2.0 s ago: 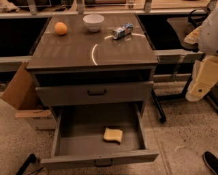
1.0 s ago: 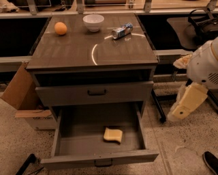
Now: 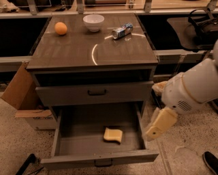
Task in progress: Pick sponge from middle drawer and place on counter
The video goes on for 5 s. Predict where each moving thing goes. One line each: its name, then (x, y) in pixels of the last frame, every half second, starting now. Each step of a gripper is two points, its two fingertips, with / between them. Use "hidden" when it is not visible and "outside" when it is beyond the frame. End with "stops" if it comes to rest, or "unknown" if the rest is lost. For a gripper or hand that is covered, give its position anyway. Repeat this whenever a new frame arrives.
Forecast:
robot gripper with yellow fingers: (153, 87)/(145, 138) (137, 102)/(124, 149) (127, 112)/(109, 156) (125, 113)/(108, 155) (121, 115)/(106, 151) (119, 117)/(105, 152) (118, 118)/(106, 151) (120, 115)/(110, 147) (120, 113)/(112, 145) (118, 113)/(112, 144) (117, 114)/(112, 144)

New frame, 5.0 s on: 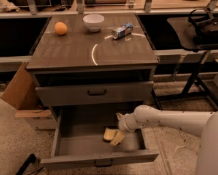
yellow sponge: (113, 135) (113, 135) (113, 135) (113, 135) (112, 136) (112, 136) (112, 136) (113, 129) (113, 128) (112, 127) (111, 124)
robot gripper with yellow fingers: (117, 114)/(112, 144) (116, 115)/(112, 145) (115, 117)/(112, 146) (113, 120)/(112, 146) (112, 127)/(110, 144) (112, 127)/(111, 143) (112, 128)/(111, 143) (111, 122)/(112, 137) (111, 120)/(112, 135) (110, 119)/(112, 135) (108, 116)/(111, 133)

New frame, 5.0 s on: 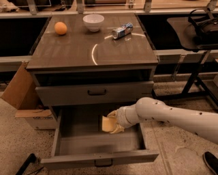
yellow sponge: (111, 124) (109, 119) (107, 114) (106, 113) (101, 103) (95, 90) (92, 83) (86, 72) (80, 55) (80, 47) (79, 45)
robot gripper with yellow fingers: (108, 116)/(111, 133) (105, 110)/(110, 128) (102, 105)/(109, 123) (101, 104)/(108, 122) (96, 94)/(104, 112) (89, 82)/(100, 100) (85, 75)/(96, 93) (80, 64)/(91, 82) (73, 46)/(85, 66) (74, 37)/(84, 58) (74, 36)/(83, 56)

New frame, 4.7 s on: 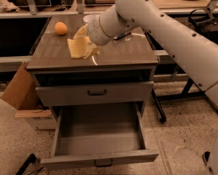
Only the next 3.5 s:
yellow sponge: (80, 48) (79, 44) (78, 40) (77, 35) (76, 31) (77, 33) (79, 47) (78, 49)
robot gripper with yellow fingers: (74, 37)/(84, 58) (73, 35)/(83, 55) (73, 30)/(81, 50) (74, 25)/(79, 44) (74, 22)/(78, 41) (75, 18)/(79, 41) (77, 11)/(81, 46) (78, 10)/(84, 49)

